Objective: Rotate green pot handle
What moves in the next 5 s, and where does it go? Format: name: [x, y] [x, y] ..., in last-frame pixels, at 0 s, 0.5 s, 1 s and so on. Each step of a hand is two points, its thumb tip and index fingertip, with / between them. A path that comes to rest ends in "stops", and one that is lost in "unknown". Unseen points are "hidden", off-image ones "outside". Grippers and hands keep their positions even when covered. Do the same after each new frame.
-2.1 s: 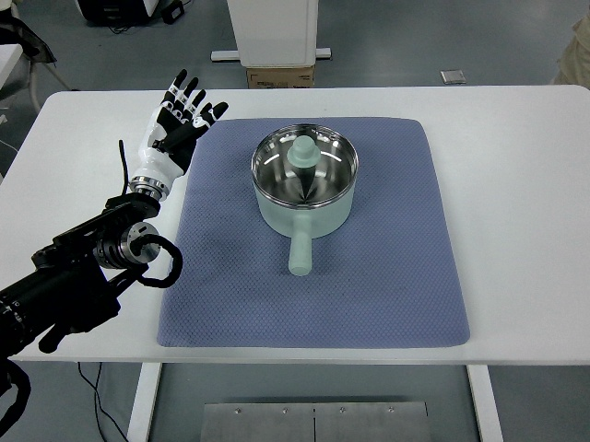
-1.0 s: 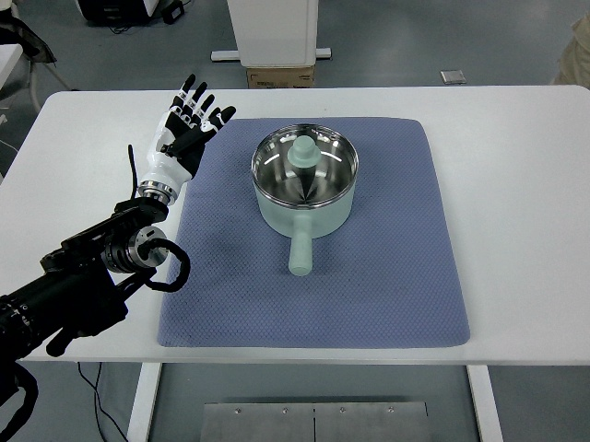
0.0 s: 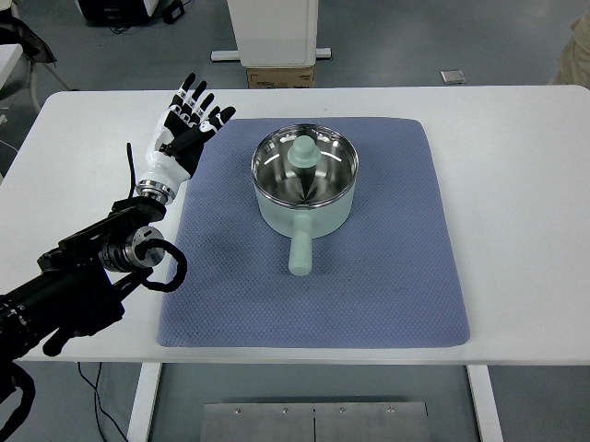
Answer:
black and white robot hand: [233, 109]/[193, 75] [224, 87]/[183, 41] [233, 67]/[197, 8] [267, 73]/[247, 0] [302, 101]/[310, 1] [334, 144]/[368, 5] [342, 194]/[407, 58] [340, 230]/[428, 113] [336, 265]/[436, 177] [322, 290]/[425, 231] [307, 299]/[410, 259]

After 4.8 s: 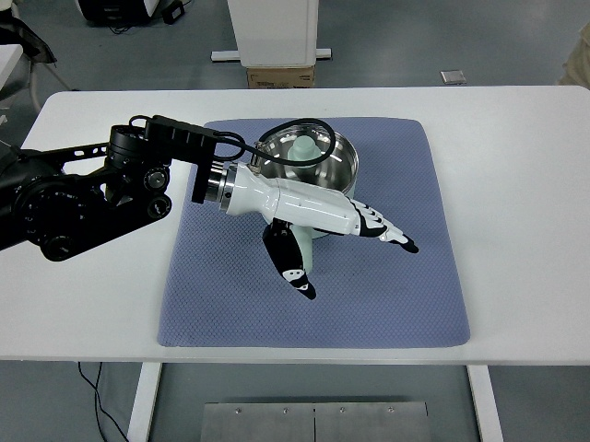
black and white robot hand: [313, 297]/[417, 250] [298, 301]/[402, 270] [279, 303]/[375, 285] [275, 305]/[372, 295] [268, 313]/[362, 312] [263, 312]/[357, 314] [258, 305]/[351, 308] [245, 298]/[337, 302] [237, 285]/[329, 289] [223, 277]/[314, 282] [206, 268]/[297, 273]

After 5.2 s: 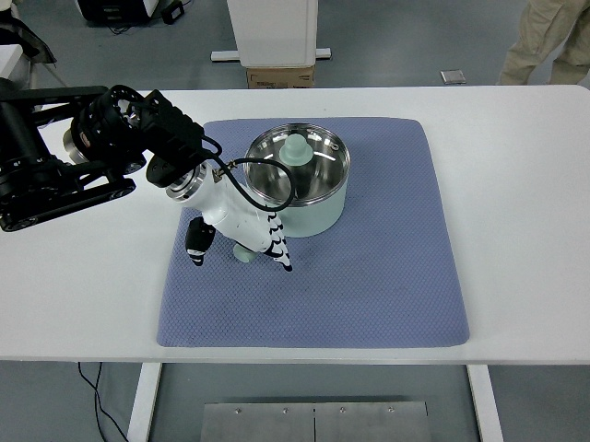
green pot with lid: [292, 185] [287, 184] [283, 183] [281, 181] [276, 177] [272, 173] stops
black and white robot hand: [199, 264]/[290, 270] [185, 258]/[276, 264] [170, 252]/[260, 262] [155, 245]/[243, 259] [140, 232]/[229, 244] [127, 222]/[214, 229] [121, 216]/[208, 220] [133, 231]/[219, 237] [173, 275]/[265, 280] [255, 289]/[359, 261] [316, 241]/[408, 162]

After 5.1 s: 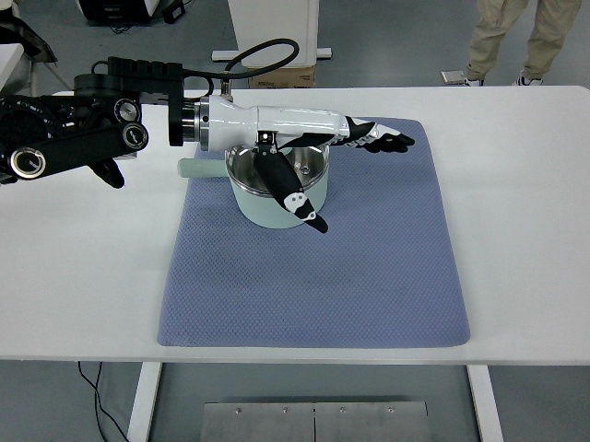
black and white robot hand: [325, 231]/[414, 142] [318, 125]/[355, 18] [270, 77]/[273, 0] [254, 77]/[233, 7] [240, 88]/[207, 33] [233, 103]/[198, 53] [225, 96]/[187, 49] [212, 96]/[170, 55] [199, 101]/[156, 64] [199, 104]/[155, 68] [203, 116]/[160, 82]

